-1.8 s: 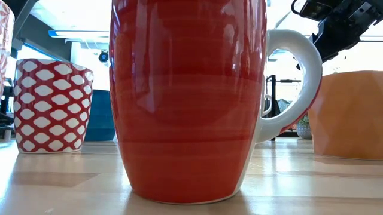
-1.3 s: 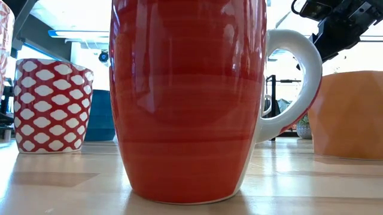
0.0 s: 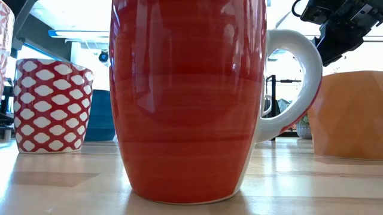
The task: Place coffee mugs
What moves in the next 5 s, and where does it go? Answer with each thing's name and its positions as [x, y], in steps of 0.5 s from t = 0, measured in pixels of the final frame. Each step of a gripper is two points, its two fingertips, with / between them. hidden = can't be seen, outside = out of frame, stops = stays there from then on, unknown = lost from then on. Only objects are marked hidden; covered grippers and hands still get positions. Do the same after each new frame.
robot's left gripper: [163, 81]/[164, 78] [166, 85]/[167, 84] [166, 91]/[167, 90] [163, 95]/[163, 95] [166, 96]/[166, 96] [162, 97]/[162, 97] [158, 94]/[158, 94] [155, 91]/[155, 91] [157, 98]/[157, 98] stops

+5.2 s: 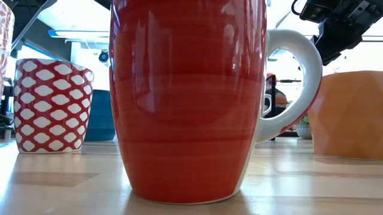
robot's left gripper: [156, 99]/[156, 99] [155, 99]/[155, 99] [156, 97]/[157, 97] [159, 75]/[160, 73] [160, 20]/[158, 12] [133, 26]/[130, 18] [115, 66]/[112, 65] [122, 61]/[121, 58] [124, 59]/[122, 57] [123, 57]/[121, 54] [121, 49]/[118, 45]
robot's right gripper: [303, 68]/[301, 70] [303, 68]/[301, 70] [303, 68]/[301, 70] [306, 70]/[304, 72] [303, 46]/[301, 49] [303, 22]/[301, 26] [301, 24]/[299, 27] [305, 12]/[302, 15] outside outside outside

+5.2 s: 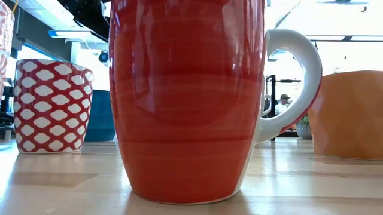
red mug with white handle: [196, 93] [196, 93] [196, 93] [172, 81] [187, 32] [192, 24] [197, 47] [209, 64] [221, 74] [229, 82] [233, 91]
robot's left gripper: [121, 47]/[118, 43] [121, 47]/[117, 44] [121, 47]/[117, 43] [122, 47]/[117, 44] [122, 47]/[117, 44] [121, 47]/[116, 45] [121, 48]/[117, 44] [120, 47]/[116, 43] [120, 47]/[117, 41] [123, 54]/[120, 49] [126, 54]/[124, 49]
robot's right gripper: outside [191, 23]/[190, 46] [184, 69]/[185, 84] [169, 75]/[169, 75] outside [187, 31]/[187, 31] [194, 47]/[194, 47] [203, 61]/[203, 61] [220, 70]/[220, 70] [223, 79]/[223, 79] [230, 87]/[230, 87]

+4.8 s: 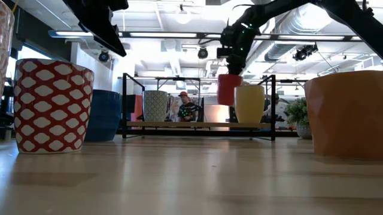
red mug with white handle: [230, 90] [238, 93] [236, 96] [237, 97] [236, 102] [235, 105] stops
robot's right gripper: [227, 86]/[227, 86] [232, 89]/[232, 89] [232, 93]/[232, 93] [234, 93]/[234, 93] [232, 100]/[232, 100] [232, 102]/[232, 102] [232, 102]/[232, 102] [232, 102]/[232, 103] [233, 101]/[234, 102] [221, 60]/[222, 63] outside

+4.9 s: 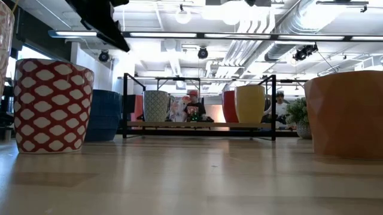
blue mug: [101, 115] [101, 115] [101, 115] [101, 115] [101, 115] [102, 115] [116, 111] [145, 82] [170, 67] [183, 78] [186, 90]
robot's left gripper: [129, 50]/[126, 45] [142, 36]/[140, 30] [134, 51]/[132, 46] [108, 69]/[104, 66] [96, 89]/[90, 86] [102, 109]/[96, 109] [105, 109]/[105, 109] [147, 58]/[147, 58] [173, 61]/[173, 61] [183, 75]/[183, 75] [186, 86]/[186, 86]
robot's right gripper: outside [252, 5]/[249, 14] [260, 44]/[257, 50] [259, 51]/[258, 56] [259, 52]/[259, 58] [259, 52]/[259, 58] [260, 52]/[259, 57] [262, 54]/[260, 59] [261, 53]/[260, 59] [264, 57]/[263, 63] [264, 57]/[263, 63]

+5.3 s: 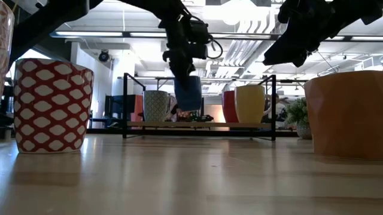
blue mug: [188, 93] [181, 97] [179, 88] [178, 99] [180, 102] stops
robot's left gripper: [185, 90]/[185, 90] [179, 93]/[179, 93] [176, 85]/[176, 85] [175, 95]/[175, 95] [176, 98]/[176, 98] [175, 99]/[174, 98] [176, 99]/[173, 98] [178, 91]/[174, 89] [173, 51]/[169, 45] [139, 28]/[136, 20] [120, 35]/[115, 27]
robot's right gripper: [265, 57]/[264, 63] [265, 58]/[264, 63] [264, 57]/[263, 63] [263, 55]/[262, 61] [263, 55]/[262, 61] [263, 55]/[262, 61] [263, 55]/[262, 61] [265, 58]/[263, 63] [261, 51]/[260, 57] outside/[234, 1] [184, 30]/[187, 32]

